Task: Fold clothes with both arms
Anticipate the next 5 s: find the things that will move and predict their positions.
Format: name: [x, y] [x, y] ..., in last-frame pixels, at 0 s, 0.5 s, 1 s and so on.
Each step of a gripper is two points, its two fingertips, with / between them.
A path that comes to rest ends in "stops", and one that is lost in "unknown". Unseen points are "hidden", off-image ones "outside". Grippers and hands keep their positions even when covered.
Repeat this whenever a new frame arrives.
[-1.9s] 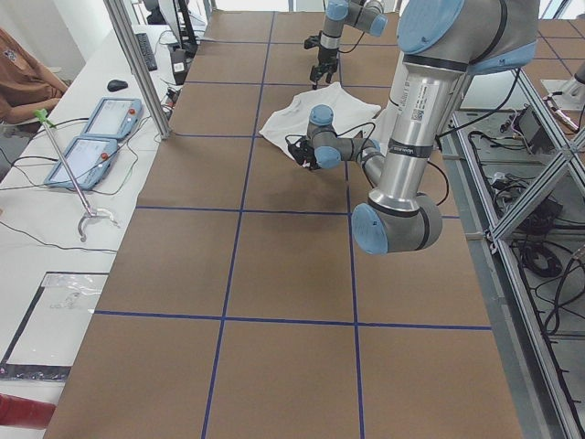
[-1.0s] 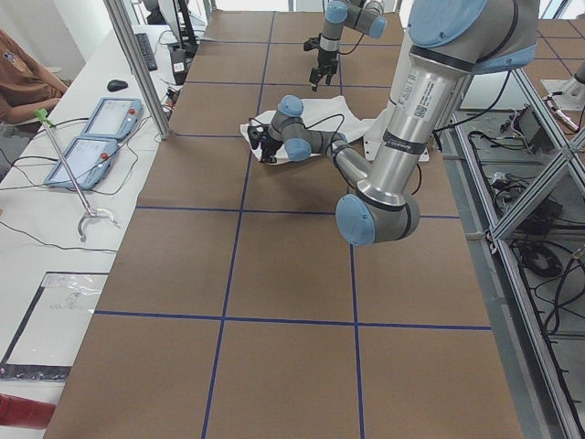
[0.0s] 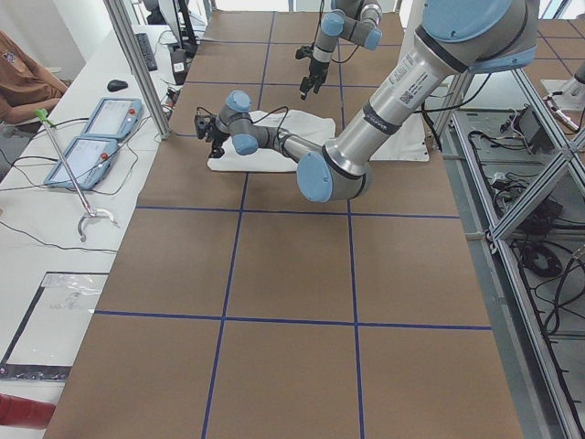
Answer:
robot's left gripper: [211, 156]/[208, 144] [222, 163]/[220, 143] [224, 168]/[222, 147] [225, 169]/[223, 149] [225, 168]/[223, 147] [225, 164]/[223, 143] stops
robot's right gripper: [303, 100]/[315, 94] [299, 113]/[304, 102] [291, 129]/[291, 114] [287, 136]/[286, 120] [293, 122]/[292, 106] [301, 100]/[301, 85] [309, 109]/[317, 100] [319, 116]/[332, 112] [317, 121]/[331, 119] [318, 122]/[330, 121] [323, 123]/[324, 123]

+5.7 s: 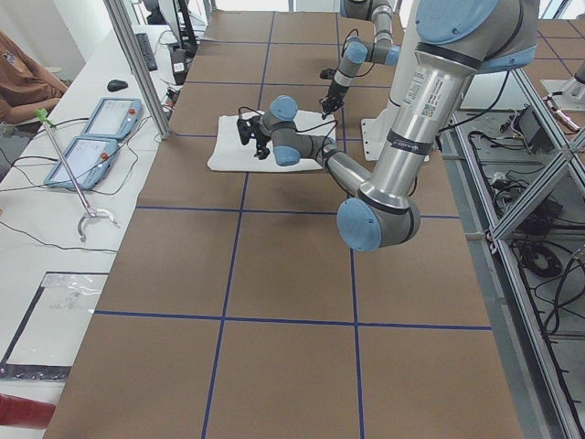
white shirt: [273, 141] [273, 141] [273, 141] [273, 141] [273, 141] [278, 140] [284, 138] [288, 136] [289, 134] [279, 136] [269, 139]
robot's left gripper: [254, 156]/[249, 134] [305, 150]/[297, 132] [327, 160]/[317, 143] [337, 168]/[325, 151] [335, 167]/[327, 157] [331, 156]/[331, 156] [339, 148]/[339, 147] [348, 135]/[348, 135] [328, 118]/[328, 118] [288, 117]/[288, 117] [257, 134]/[257, 133]
robot's right gripper: [323, 119]/[324, 119] [324, 117]/[324, 116] [324, 116]/[325, 116] [324, 116]/[325, 116] [324, 116]/[325, 116] [324, 116]/[325, 116] [330, 109]/[330, 109] [336, 97]/[337, 97] [322, 84]/[322, 84] [285, 85]/[286, 85] [260, 103]/[261, 103]

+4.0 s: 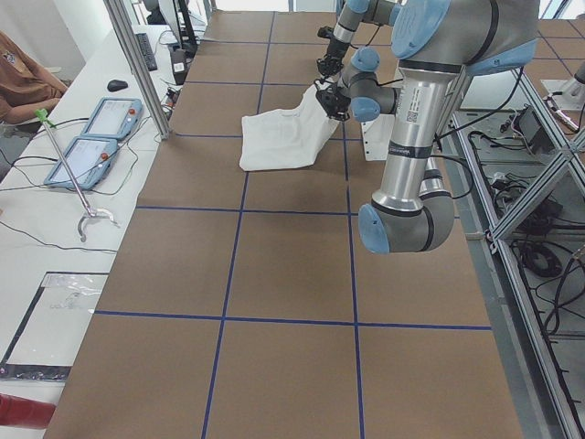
white shirt: [289, 134] [279, 136] [269, 139] [260, 141] stops
robot's left gripper: [328, 118]/[327, 118] [287, 117]/[287, 117] [257, 134]/[257, 134] [233, 152]/[233, 152] [216, 166]/[212, 148] [205, 182]/[208, 161] [186, 223]/[199, 202] [175, 274]/[194, 249] [193, 315]/[210, 285] [224, 311]/[238, 280] [233, 303]/[245, 272]
robot's right gripper: [321, 84]/[322, 84] [285, 85]/[285, 85] [260, 103]/[260, 103] [249, 112]/[250, 112] [232, 98]/[242, 95] [232, 81]/[241, 74] [243, 54]/[246, 46] [258, 31]/[258, 23] [271, 17]/[271, 11] [281, 13]/[281, 6] [286, 12]/[286, 5]

